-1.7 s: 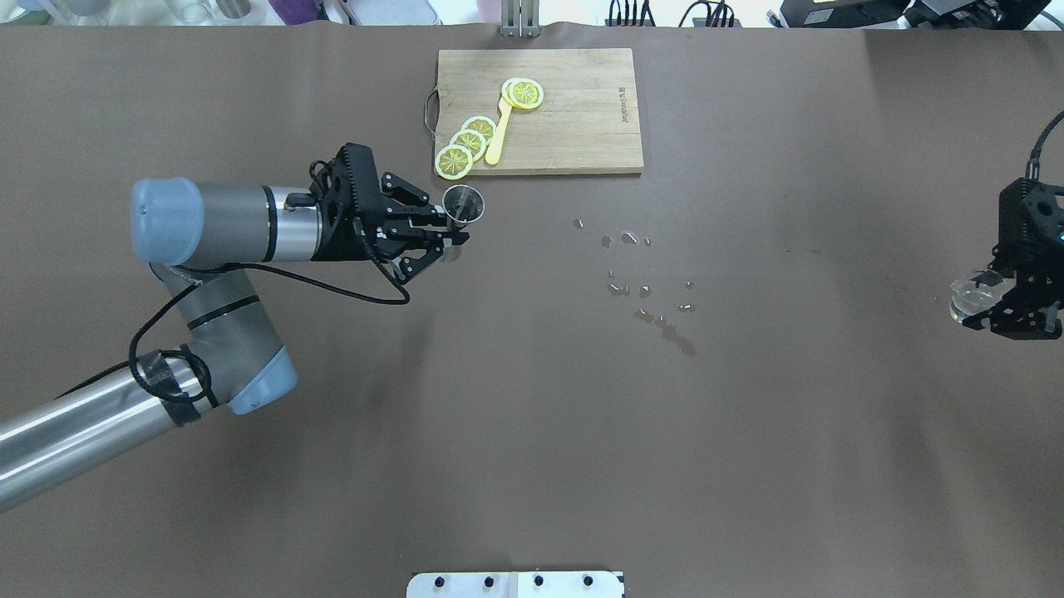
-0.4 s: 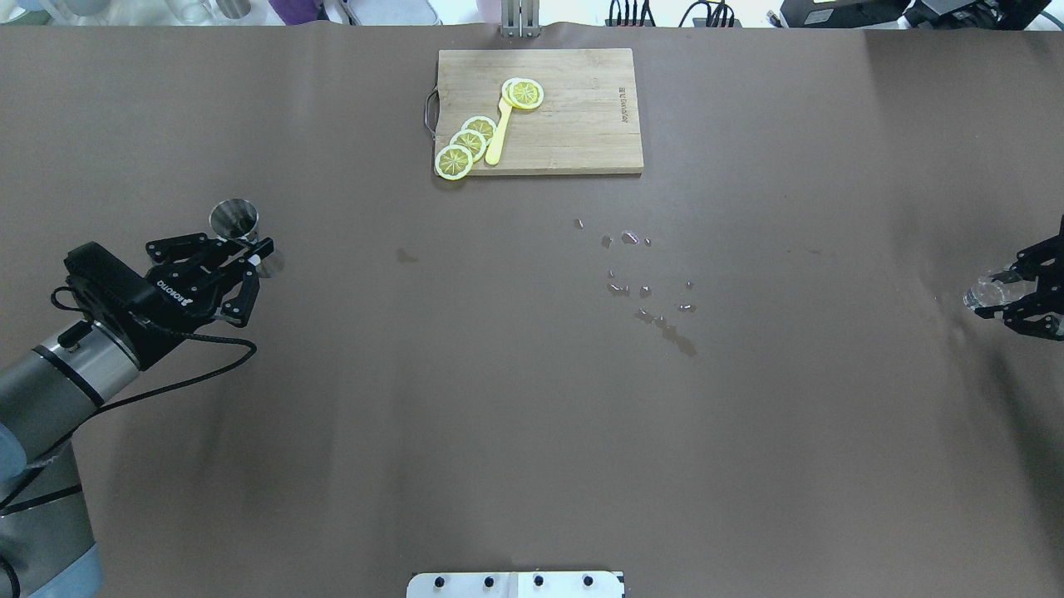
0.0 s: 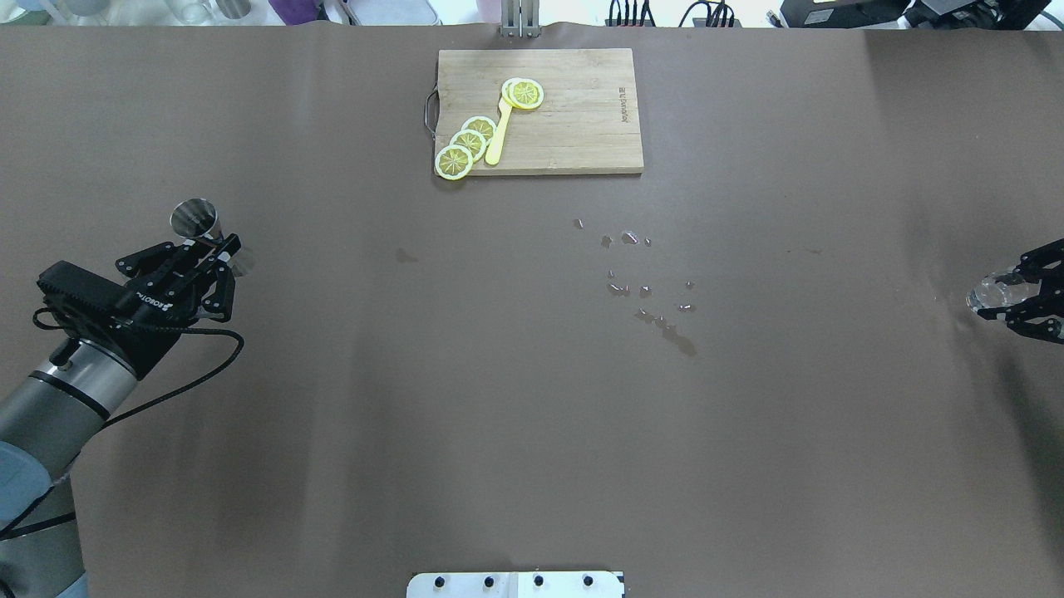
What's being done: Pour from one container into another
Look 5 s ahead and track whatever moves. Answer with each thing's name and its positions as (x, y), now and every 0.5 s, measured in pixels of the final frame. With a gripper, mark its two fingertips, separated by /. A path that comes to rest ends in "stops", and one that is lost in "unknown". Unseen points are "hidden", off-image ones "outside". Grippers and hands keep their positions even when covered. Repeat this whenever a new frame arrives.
steel jigger: (215, 238) (195, 225) (175, 206) (165, 182) (161, 174) (155, 185) (167, 203) (182, 217) (189, 221) (193, 224) (196, 228)
small clear glass: (992, 296) (981, 301) (974, 304) (972, 304) (970, 304) (970, 303) (973, 299) (979, 297) stops
robot's left gripper: (218, 230)/(233, 236) (195, 227)/(211, 229) (173, 200)/(190, 199) (167, 166)/(183, 163) (153, 170)/(168, 165) (150, 180)/(164, 173) (166, 200)/(179, 194) (185, 217)/(198, 211) (187, 221)/(201, 215) (188, 221)/(201, 215) (177, 227)/(214, 213)
robot's right gripper: (979, 314)/(985, 285) (972, 316)/(979, 288) (964, 317)/(970, 290) (959, 319)/(964, 291) (958, 320)/(963, 292) (958, 317)/(965, 290) (959, 311)/(967, 285) (965, 324)/(979, 280) (969, 331)/(985, 281) (986, 346)/(1000, 296) (1020, 348)/(1034, 298)

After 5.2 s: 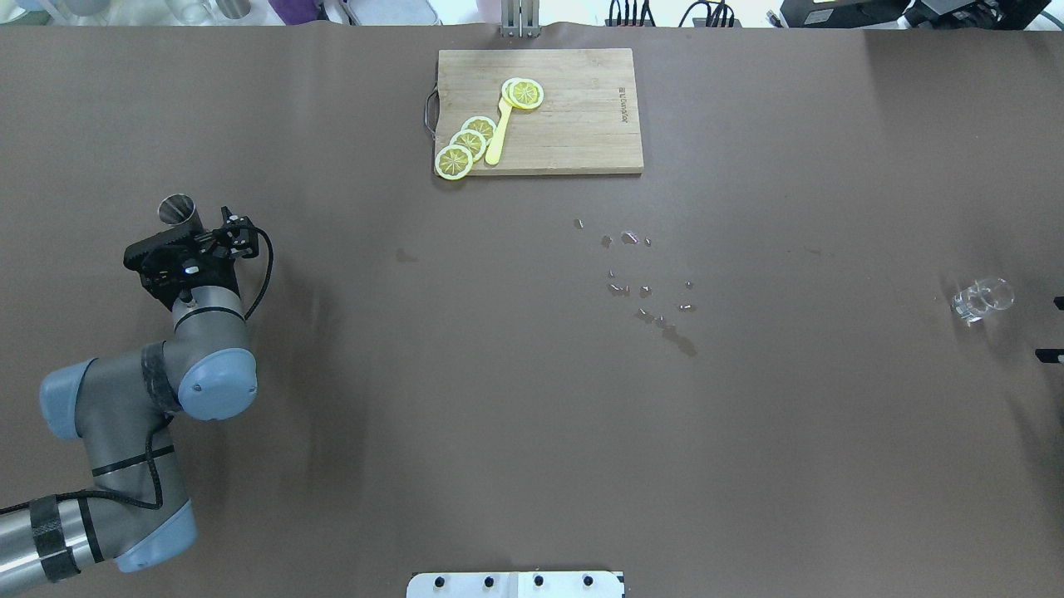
robot's left gripper: (170, 232)/(223, 212) (152, 231)/(213, 208) (140, 222)/(205, 200) (119, 206)/(193, 189) (130, 199)/(210, 196) (179, 229)/(252, 248) (210, 239)/(266, 280) (177, 206)/(224, 254) (113, 141)/(157, 184) outside/(31, 139) outside
robot's right gripper: (1036, 354)/(1053, 306) (1058, 372)/outside outside outside outside outside outside outside stops

